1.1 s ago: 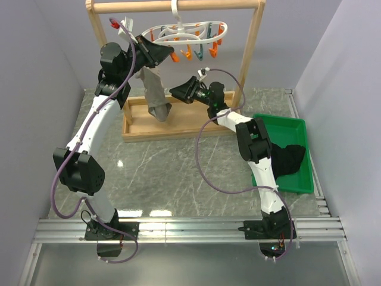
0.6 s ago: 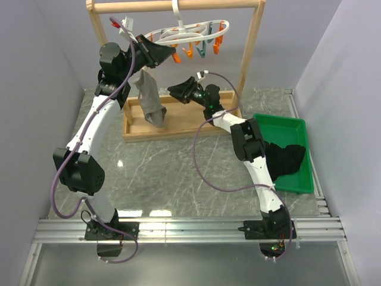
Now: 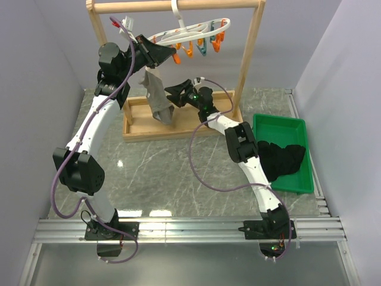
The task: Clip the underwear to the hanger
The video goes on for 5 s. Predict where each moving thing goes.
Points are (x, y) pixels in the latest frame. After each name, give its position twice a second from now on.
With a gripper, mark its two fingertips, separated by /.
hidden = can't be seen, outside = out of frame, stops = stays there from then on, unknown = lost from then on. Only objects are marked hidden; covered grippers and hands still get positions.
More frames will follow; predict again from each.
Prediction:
grey underwear with cream waistband: (157, 96) (153, 98) (156, 97) (155, 96) (161, 96) (162, 91) (162, 88) (165, 85) stops
robot's right gripper: (164, 90)/(166, 97) (162, 87)/(162, 95) (160, 86)/(160, 94) (161, 87)/(161, 87) (175, 86)/(175, 86) (175, 95)/(175, 95) (180, 84)/(180, 84) (178, 76)/(178, 76) (175, 73)/(175, 73) (174, 70)/(174, 70) (174, 67)/(174, 67)

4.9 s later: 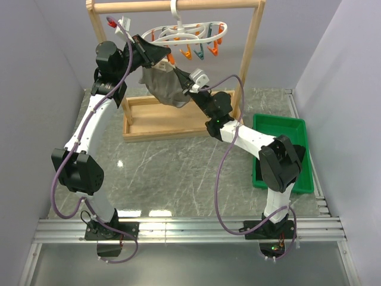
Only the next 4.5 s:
robot's left gripper: (168, 50)/(169, 49) (168, 49)/(169, 49) (168, 49)/(169, 49) (166, 51)/(169, 50) (166, 52)/(170, 51) (161, 54)/(170, 50) (136, 77)/(149, 75) (122, 95)/(140, 94) (120, 110)/(139, 108) (114, 125)/(134, 124)
robot's right gripper: (174, 68)/(174, 68) (174, 64)/(174, 64) (173, 62)/(173, 62) (172, 62)/(172, 62) (171, 62)/(171, 62) (171, 63)/(171, 63) (178, 64)/(178, 64) (183, 87)/(193, 81) (223, 104)/(239, 97) (246, 140)/(263, 137)

